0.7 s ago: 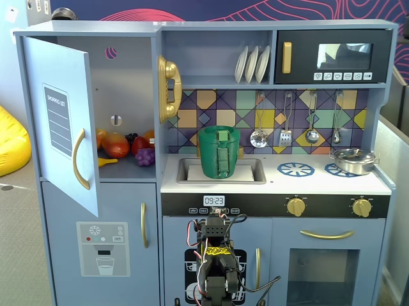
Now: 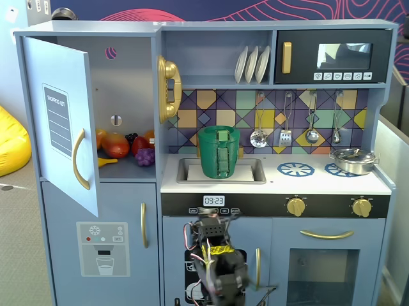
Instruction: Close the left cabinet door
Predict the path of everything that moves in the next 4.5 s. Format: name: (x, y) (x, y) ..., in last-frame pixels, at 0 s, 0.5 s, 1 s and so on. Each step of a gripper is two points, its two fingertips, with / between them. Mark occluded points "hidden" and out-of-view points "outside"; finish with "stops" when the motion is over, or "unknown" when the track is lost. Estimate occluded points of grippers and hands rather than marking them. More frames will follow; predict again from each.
blue cabinet door with shopping list: (62, 119) (62, 119) (62, 119) (63, 119) (73, 115) (88, 109) (92, 107) stops
black robot gripper: (207, 229)/(202, 238) (116, 243)/(114, 252) (53, 234)/(52, 244) (38, 217)/(36, 227) (64, 192)/(60, 201) (98, 163)/(92, 171) (118, 156)/(111, 162) (146, 173)/(139, 180) (206, 212)/(201, 220) (218, 229)/(213, 237)

